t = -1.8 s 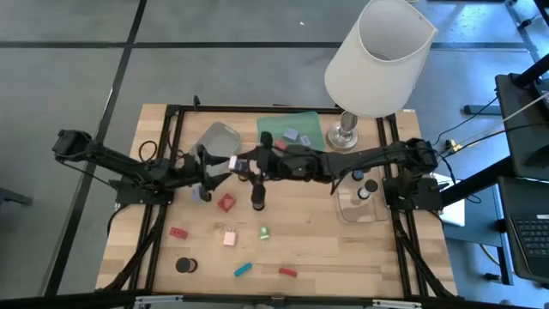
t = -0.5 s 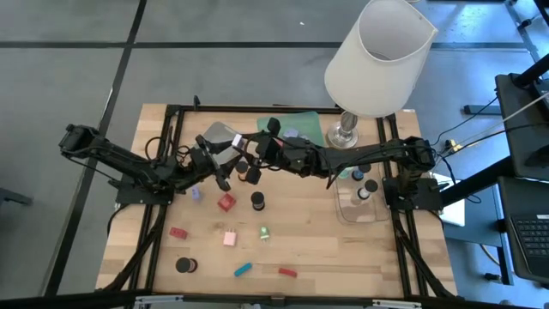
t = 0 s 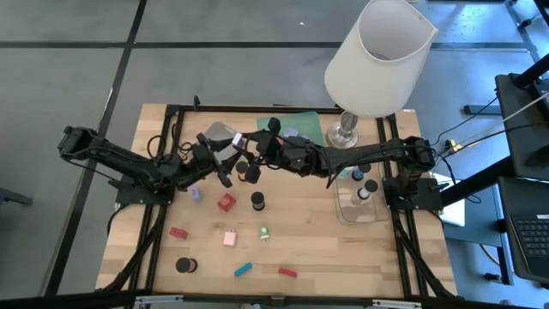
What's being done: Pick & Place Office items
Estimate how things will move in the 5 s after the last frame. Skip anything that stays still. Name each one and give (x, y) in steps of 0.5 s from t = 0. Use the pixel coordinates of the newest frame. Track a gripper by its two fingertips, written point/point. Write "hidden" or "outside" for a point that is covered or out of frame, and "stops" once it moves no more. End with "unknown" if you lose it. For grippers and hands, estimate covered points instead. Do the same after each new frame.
white charger block: (238, 140) (238, 139) (237, 135) (237, 131) (237, 127) (238, 139) (239, 151) (245, 152) (252, 151) stops
robot's left gripper: (236, 139)/(243, 150) (237, 137)/(244, 147) (236, 132)/(244, 142) (233, 127)/(242, 136) (239, 128)/(245, 136) (240, 129)/(244, 134) (241, 130)/(244, 134) (243, 134)/(243, 134) (243, 139)/(246, 145) (236, 153)/(238, 161) (226, 146)/(230, 156)
robot's right gripper: (234, 145)/(239, 134) (233, 143)/(239, 133) (234, 136)/(241, 127) (235, 128)/(241, 121) (233, 131)/(239, 123) (234, 130)/(240, 123) (233, 134)/(240, 123) (235, 136)/(245, 123) (261, 137)/(270, 121) (300, 160)/(306, 141) (328, 161)/(335, 142)

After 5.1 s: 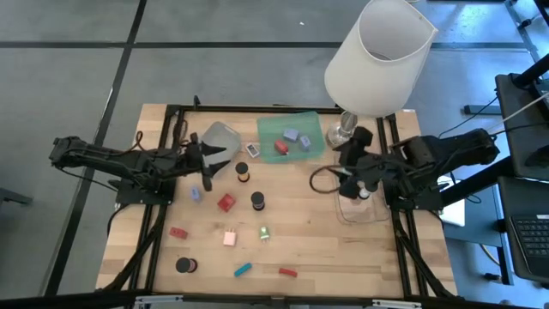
yellow hourglass with black caps: (243, 172) (243, 172) (243, 172) (243, 172) (248, 172) (256, 173) stops
robot's left gripper: (227, 150)/(230, 161) (235, 151)/(239, 164) (248, 142)/(250, 156) (255, 142)/(254, 154) (255, 148)/(252, 159) (257, 144)/(254, 156) (254, 149)/(251, 161) (253, 152)/(250, 163) (247, 155)/(244, 166) (244, 162)/(240, 173) (246, 155)/(242, 167)
robot's right gripper: (328, 168)/(334, 149) (334, 176)/(337, 158) (335, 180)/(338, 163) (341, 178)/(344, 162) stops

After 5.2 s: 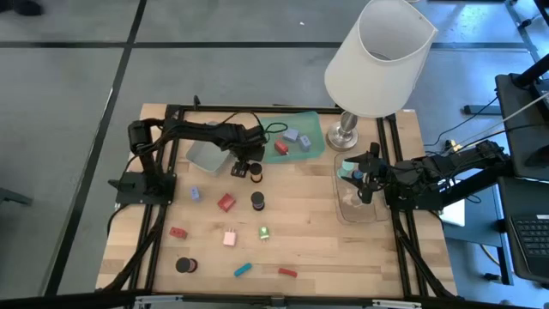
robot's left gripper: (251, 154)/(248, 165) (248, 155)/(247, 166) (248, 158)/(247, 165) (250, 152)/(250, 159) (226, 132)/(230, 139) (212, 147)/(217, 152) (212, 144)/(218, 151) (219, 141)/(226, 148) (230, 167)/(235, 176) (230, 179)/(236, 189) (227, 194)/(235, 207)
robot's right gripper: (341, 177)/(345, 160) (341, 177)/(345, 160) (341, 177)/(345, 160) (341, 177)/(345, 160) (341, 175)/(346, 159) (344, 163)/(351, 149) stops

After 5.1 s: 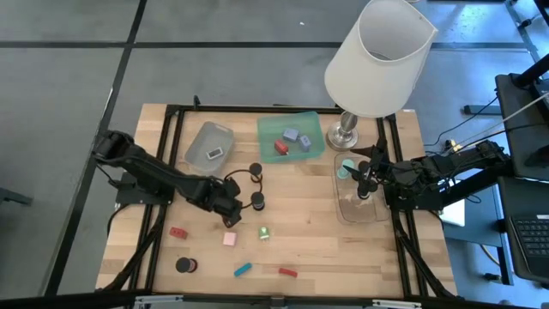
robot's left gripper: (225, 196)/(234, 209) (221, 195)/(233, 209) (225, 199)/(232, 209) (238, 184)/(242, 194) (272, 128)/(278, 137) (273, 122)/(279, 130) (273, 125)/(279, 133) (273, 125)/(280, 133) (279, 122)/(285, 133) (269, 162)/(271, 176) (256, 167)/(260, 183)

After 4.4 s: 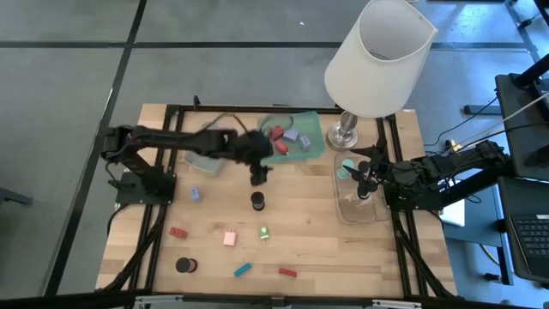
blue hourglass with black caps: (258, 201) (258, 201) (258, 201) (258, 201) (258, 201) (259, 200) (260, 200) (265, 196) (281, 179) (274, 167) (276, 168)
robot's left gripper: (270, 155)/(272, 169) (257, 167)/(261, 182) (252, 184)/(254, 204) (259, 189)/(258, 210) (261, 189)/(261, 209) (261, 190)/(261, 210) (259, 192)/(260, 206) (267, 186)/(268, 197) (276, 174)/(279, 186) (264, 161)/(266, 173) (267, 161)/(269, 174)
robot's right gripper: (343, 165)/(350, 150) (343, 165)/(350, 150) (343, 165)/(350, 150) (343, 165)/(350, 150) (343, 165)/(350, 150) (343, 165)/(350, 150) (343, 165)/(350, 150) (343, 165)/(350, 150) (344, 164)/(351, 149) (342, 160)/(349, 149) (333, 160)/(337, 146)

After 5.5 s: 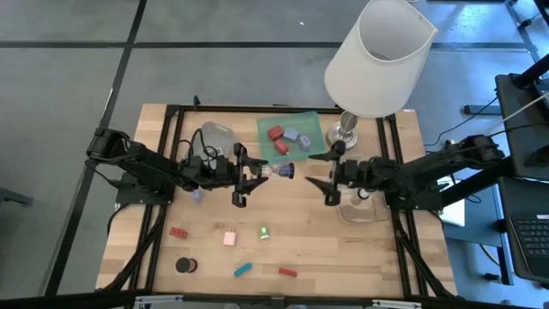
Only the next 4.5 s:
robot's right gripper: (306, 176)/(309, 156) (281, 183)/(284, 159) (281, 185)/(284, 161) (286, 179)/(291, 156) (286, 190)/(287, 166) (281, 186)/(283, 162) (276, 183)/(278, 159) (276, 181)/(278, 159) (276, 179)/(277, 165) (277, 179)/(277, 165)

